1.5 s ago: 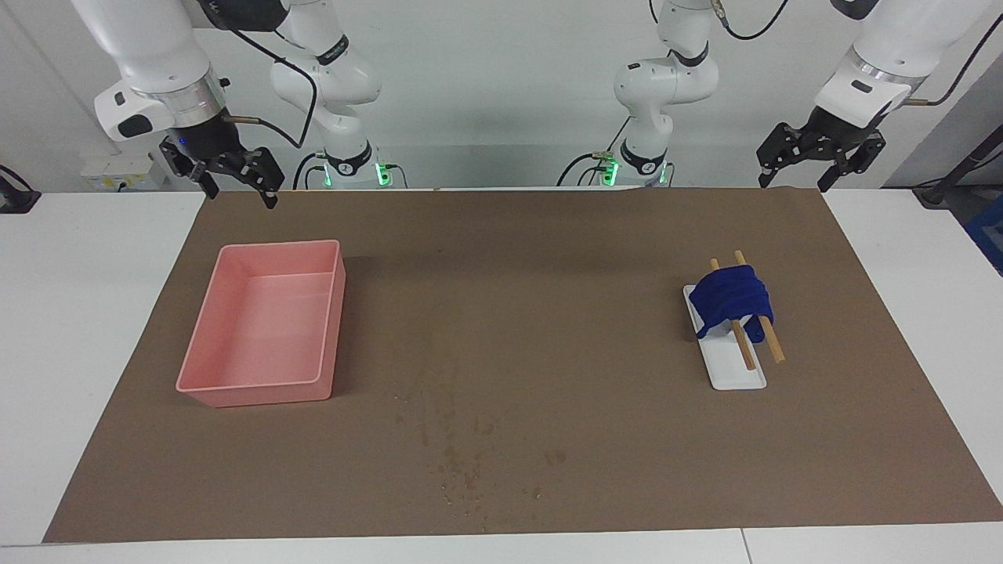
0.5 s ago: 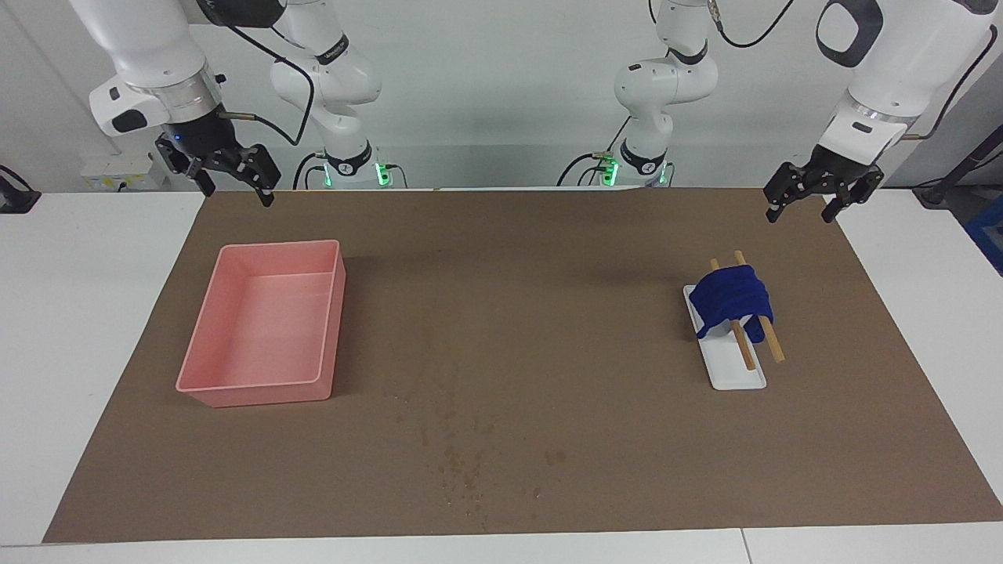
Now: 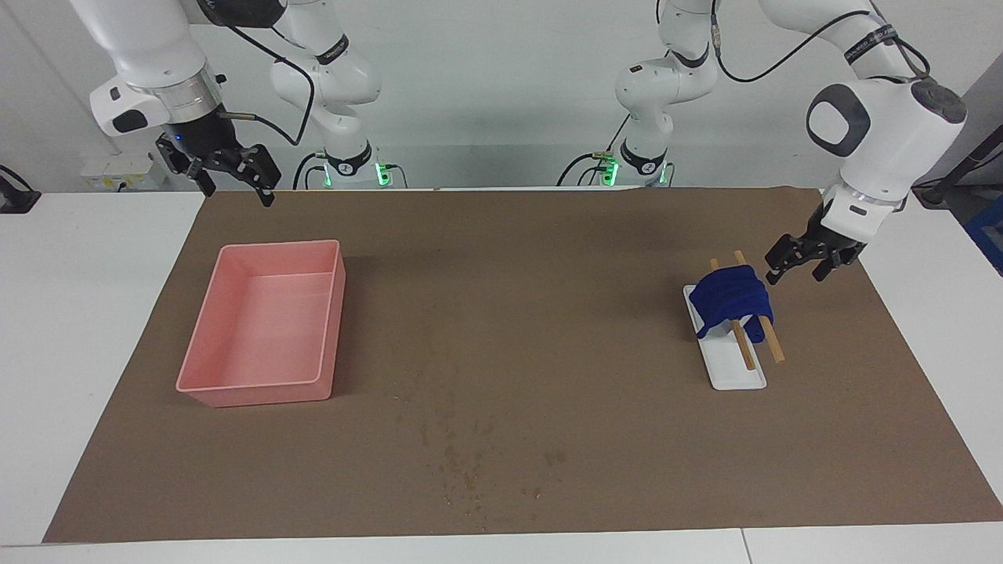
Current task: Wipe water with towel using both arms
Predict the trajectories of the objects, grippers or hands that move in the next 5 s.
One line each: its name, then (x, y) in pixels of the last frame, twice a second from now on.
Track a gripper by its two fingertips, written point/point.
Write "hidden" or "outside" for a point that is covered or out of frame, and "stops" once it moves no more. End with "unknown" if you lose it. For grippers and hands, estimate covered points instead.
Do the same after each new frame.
blue towel: (730, 299) (730, 299) (730, 299) (731, 299) (737, 297) (722, 282) (629, 268) (550, 264) (512, 256) (497, 247) (487, 242)
robot's left gripper: (775, 279)/(819, 275) (749, 298)/(785, 293) (746, 298)/(765, 295) (752, 297)/(765, 295) (758, 294)/(764, 293) (755, 270)/(758, 269) (643, 246)/(643, 242) (572, 243)/(568, 238) (532, 236)/(528, 231) (513, 226)/(510, 221) (495, 213)/(492, 208)
robot's right gripper: (212, 192)/(267, 202) (213, 192)/(268, 202) (214, 191)/(269, 201) (217, 191)/(271, 201) (217, 190)/(271, 200) (218, 190)/(272, 200) (239, 191)/(293, 197) (311, 191)/(360, 190) (392, 192)/(438, 187) (426, 213)/(447, 229) (467, 228)/(474, 256)

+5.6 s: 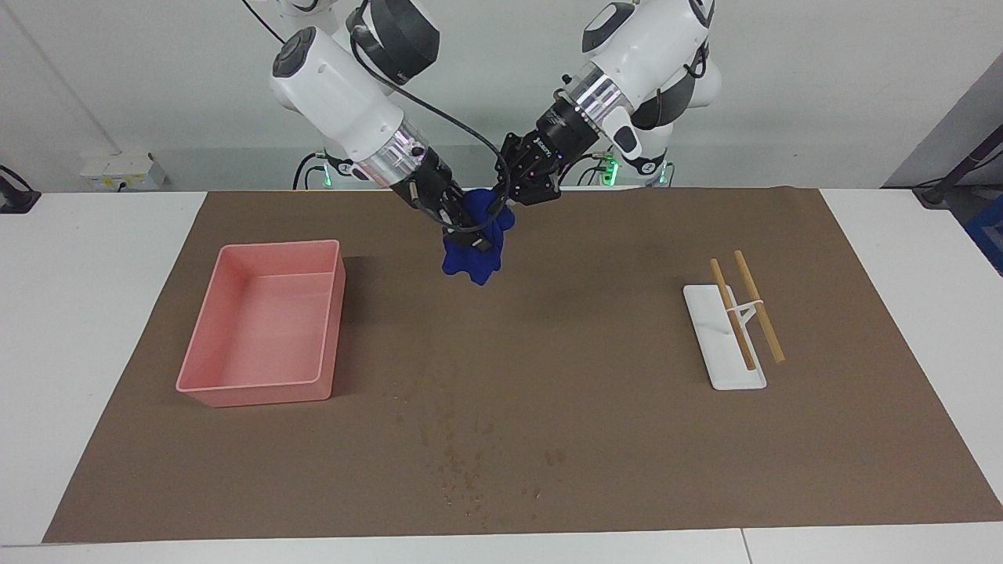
blue towel: (476, 235) (453, 262) (420, 341) (412, 376) (420, 375) (428, 353) (455, 291) (461, 268) (432, 286) (414, 318) (427, 350)
robot's left gripper: (493, 212)/(490, 207) (523, 227)/(505, 205) (595, 251)/(570, 226) (681, 272)/(660, 251) (705, 263)/(717, 246) (720, 236)/(766, 231) (737, 222)/(790, 224) (749, 221)/(801, 223) stops
robot's right gripper: (483, 241)/(485, 249) (464, 262)/(467, 267) (425, 343)/(430, 347) (415, 382)/(421, 386) (423, 376)/(428, 380) (431, 342)/(437, 346) (460, 284)/(466, 288) (470, 259)/(475, 263) (426, 287)/(432, 290) (420, 330)/(426, 333) (439, 347)/(445, 351)

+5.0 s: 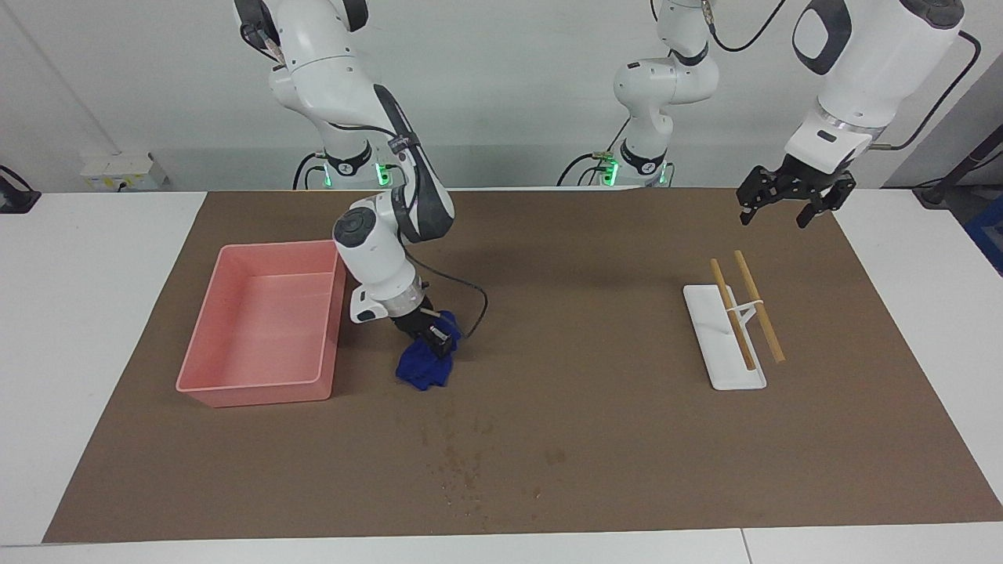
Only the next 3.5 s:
blue towel: (428, 352) (433, 319) (344, 265) (292, 279) (303, 308) stops
robot's right gripper: (440, 345)/(446, 348) (428, 293)/(435, 297) (348, 263)/(355, 267) (297, 290)/(306, 293) (262, 279)/(297, 289) (256, 240)/(306, 245) (233, 209)/(291, 210) (240, 206)/(299, 207)

